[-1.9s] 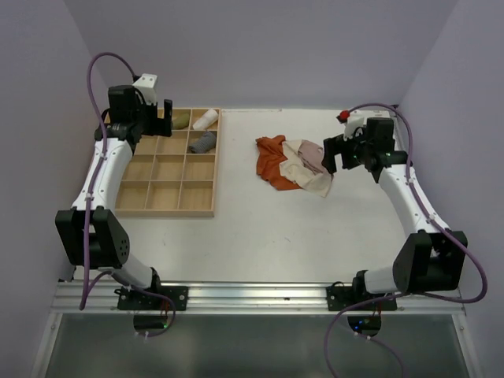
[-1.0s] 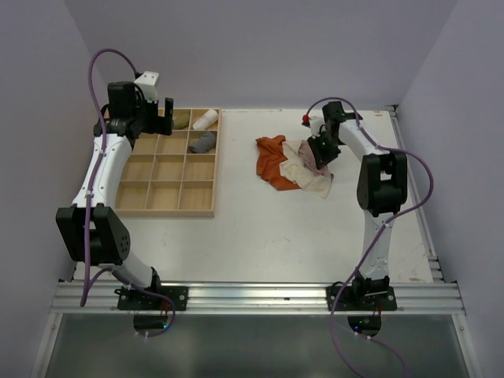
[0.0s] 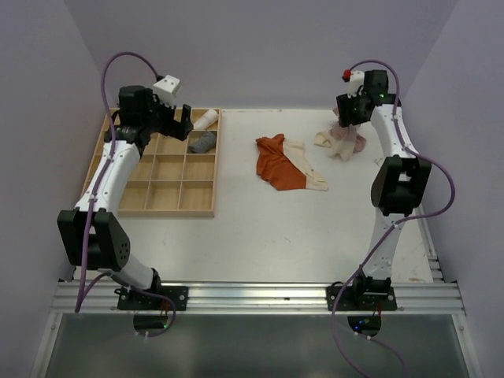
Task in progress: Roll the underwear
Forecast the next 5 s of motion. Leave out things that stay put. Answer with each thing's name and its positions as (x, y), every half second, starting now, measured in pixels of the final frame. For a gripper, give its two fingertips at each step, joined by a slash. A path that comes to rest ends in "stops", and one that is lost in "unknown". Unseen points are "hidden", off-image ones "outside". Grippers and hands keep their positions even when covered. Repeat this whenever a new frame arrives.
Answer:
orange underwear with cream waistband: (287, 165) (287, 165) (283, 176) (265, 206) (260, 214) (260, 214) (272, 205) (280, 196) stops
robot's left gripper: (169, 116)/(193, 126) (270, 152)/(277, 164) (289, 174)/(293, 181) (258, 205)/(258, 216) (251, 195)/(254, 207) (244, 199)/(249, 210) (250, 192)/(254, 198) (254, 170)/(259, 180) (239, 183)/(241, 197) (240, 206)/(233, 220) (242, 207)/(234, 221)
robot's right gripper: (340, 124)/(353, 120) (320, 157)/(325, 156) (339, 157)/(343, 157) (322, 166)/(325, 166) (297, 192)/(302, 190) (292, 205)/(297, 203) (314, 201)/(314, 201) (327, 215)/(327, 215) (326, 221)/(326, 221) (332, 214)/(337, 201) (325, 228)/(321, 215)

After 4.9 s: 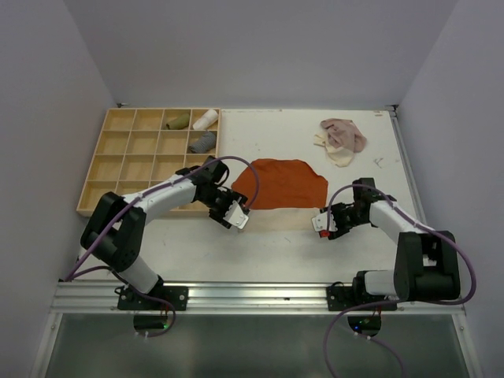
orange underwear with cream waistband: (282, 195) (282, 195) (283, 197) (283, 185) (282, 173) (282, 200) (281, 190) (281, 184) (285, 189) (288, 193) (291, 194)
robot's left gripper: (242, 207)/(234, 221) (240, 215)/(231, 228) (245, 226)/(239, 233) (247, 210)/(247, 210) (246, 156)/(246, 156) (240, 170)/(240, 170) (257, 149)/(260, 152) (235, 134)/(243, 141) (260, 160)/(265, 165) (249, 148)/(256, 152) (259, 152)/(264, 157)
robot's right gripper: (326, 228)/(322, 216) (323, 226)/(322, 223) (323, 229)/(322, 228) (323, 198)/(323, 198) (332, 161)/(332, 161) (341, 177)/(341, 177) (332, 163)/(337, 156) (323, 169)/(324, 167) (318, 192)/(318, 192) (323, 216)/(323, 216) (326, 180)/(326, 179)

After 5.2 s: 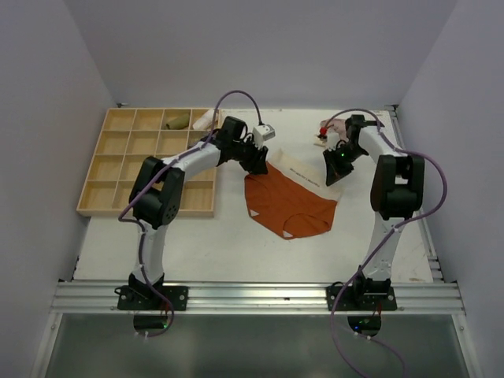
orange underwear with cream waistband: (292, 195) (292, 202) (290, 206) stops
robot's left gripper: (263, 167)/(267, 172) (260, 162)/(265, 168) (258, 167)/(262, 176) (260, 189)/(264, 194) (259, 176)/(263, 182) (253, 183)/(257, 187) (262, 148)/(267, 156) (262, 162)/(267, 169) (251, 173)/(256, 179) (261, 161)/(266, 168) (280, 165)/(284, 171)
robot's right gripper: (327, 185)/(327, 185) (325, 212)/(325, 212) (320, 204)/(320, 204) (324, 227)/(324, 227) (320, 204)/(320, 204) (321, 204)/(321, 204) (322, 164)/(325, 162) (312, 164)/(316, 161) (314, 172)/(317, 169) (322, 177)/(325, 174) (326, 179)/(327, 177)

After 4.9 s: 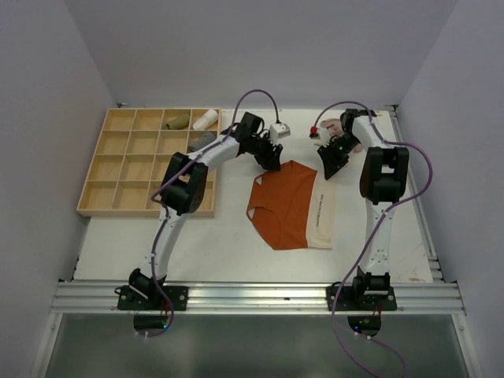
orange underwear with cream waistband: (293, 206) (293, 206) (291, 194) (288, 186) (288, 198) (289, 202) (291, 205) (293, 207) stops
robot's left gripper: (276, 163)/(281, 169) (285, 168)/(286, 169) (281, 159)/(281, 159) (280, 149)/(280, 149) (272, 176)/(272, 176) (270, 182)/(270, 182) (267, 197)/(267, 197) (263, 187)/(265, 194) (259, 163)/(262, 167) (255, 184)/(256, 186) (249, 189)/(252, 193)
robot's right gripper: (326, 179)/(327, 177) (326, 178)/(326, 178) (324, 163)/(324, 163) (325, 167)/(325, 167) (323, 185)/(323, 185) (323, 190)/(323, 190) (321, 207)/(321, 207) (324, 219)/(324, 217) (306, 192)/(307, 191) (300, 200)/(302, 199) (297, 203)/(299, 202)

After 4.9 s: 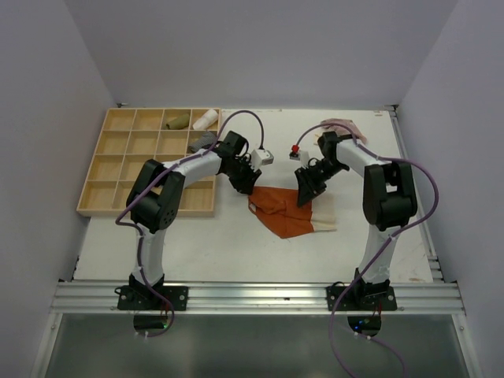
robot's left gripper: (249, 189)/(252, 193) (248, 188)/(251, 193) (245, 182)/(248, 186) (244, 170)/(248, 176) (240, 166)/(244, 171) (236, 172)/(241, 180) (263, 196)/(265, 208) (272, 198)/(273, 210) (274, 200)/(274, 212) (285, 216)/(283, 227) (282, 224)/(280, 233)
robot's right gripper: (298, 205)/(300, 204) (287, 205)/(289, 204) (289, 212)/(291, 210) (287, 200)/(291, 196) (289, 210)/(289, 210) (298, 232)/(299, 227) (326, 222)/(330, 221) (326, 226)/(332, 227) (330, 224)/(336, 225) (332, 226)/(332, 226) (331, 226)/(331, 226)

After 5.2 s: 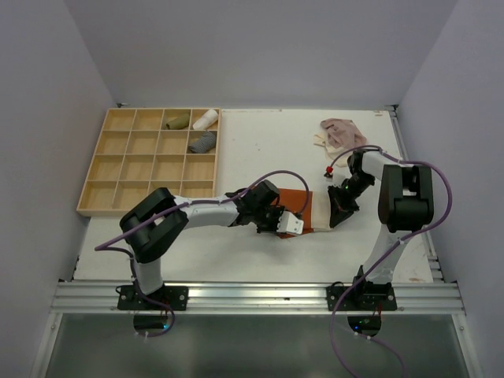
orange underwear with cream waistband: (293, 211) (293, 211) (294, 212) (297, 216) (300, 218) stops
robot's left gripper: (281, 226)/(279, 231) (281, 227)/(280, 229) (282, 227)/(282, 227) (290, 225)/(290, 225) (288, 234)/(287, 241) (283, 220)/(281, 235) (287, 222)/(285, 237) (286, 223)/(283, 238) (286, 223)/(283, 238) (285, 223)/(282, 239) (281, 223)/(278, 238)
robot's right gripper: (331, 226)/(331, 226) (331, 226)/(331, 226) (332, 221)/(332, 221) (337, 220)/(337, 220) (339, 222)/(339, 222) (339, 223)/(339, 223) (339, 223)/(339, 223) (339, 223)/(339, 223) (342, 221)/(342, 221) (344, 223)/(344, 223) (340, 225)/(343, 226)

